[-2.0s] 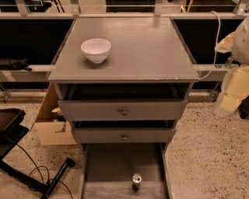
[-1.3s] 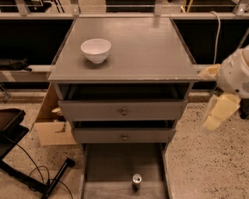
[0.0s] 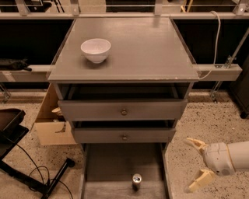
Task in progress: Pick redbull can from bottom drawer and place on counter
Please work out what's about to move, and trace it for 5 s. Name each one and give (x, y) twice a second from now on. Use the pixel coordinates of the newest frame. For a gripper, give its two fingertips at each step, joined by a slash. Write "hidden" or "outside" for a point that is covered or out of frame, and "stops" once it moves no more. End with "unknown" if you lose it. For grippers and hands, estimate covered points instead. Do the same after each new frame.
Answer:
gripper: (184, 140)/(186, 191) (175, 143)/(176, 192) (165, 147)/(166, 192) (158, 151)/(158, 195) (150, 156)/(151, 197) (145, 159)/(146, 197) (143, 158)/(143, 195) (142, 157)/(141, 191) (141, 159)/(139, 192) (140, 161)/(139, 194) (135, 167)/(133, 190)

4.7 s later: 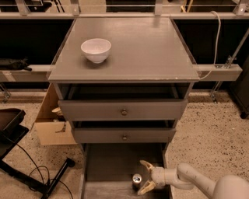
redbull can: (137, 182) (136, 182) (136, 181) (136, 180) (141, 182) (148, 185) (155, 188) (162, 173) (169, 158) (173, 140) (177, 121)
gripper: (140, 162)/(138, 194) (134, 168)/(133, 188) (131, 173)/(131, 183) (132, 172)/(132, 182) (136, 173)/(136, 184) (143, 174)/(143, 188) (149, 176)/(149, 191) (155, 159)/(154, 175) (161, 142)/(160, 158) (165, 124)/(164, 138) (170, 106)/(168, 119)

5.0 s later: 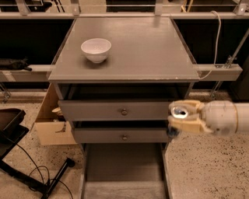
redbull can: (177, 121) (176, 98) (176, 75) (187, 52) (193, 35) (176, 32) (155, 38) (151, 43) (150, 45) stops
gripper: (170, 106)/(168, 119) (170, 82)/(169, 92) (171, 58)/(170, 66) (183, 35)/(182, 41) (191, 19)/(189, 23) (174, 17)/(171, 21) (152, 24)/(149, 28) (146, 29)/(144, 34) (146, 29)/(143, 36) (148, 27)/(144, 38) (150, 24)/(144, 40)

